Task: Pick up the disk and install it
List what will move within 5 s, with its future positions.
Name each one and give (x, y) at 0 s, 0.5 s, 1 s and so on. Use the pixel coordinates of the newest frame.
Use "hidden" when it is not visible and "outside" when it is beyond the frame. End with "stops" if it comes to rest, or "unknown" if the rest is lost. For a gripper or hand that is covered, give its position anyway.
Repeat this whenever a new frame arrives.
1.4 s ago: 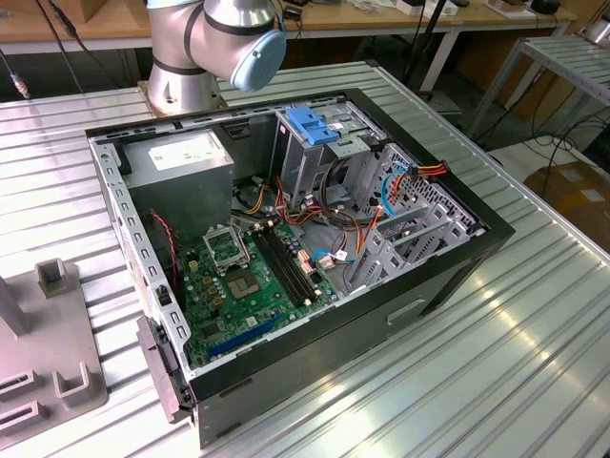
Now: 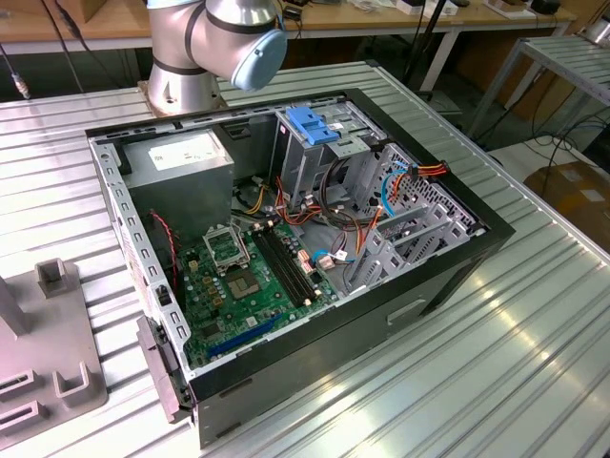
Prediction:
hard disk in blue caddy: hidden hidden hidden (4, 130) (8, 116) (12, 102) (16, 89) (23, 78) (31, 71) (41, 64) (49, 62)

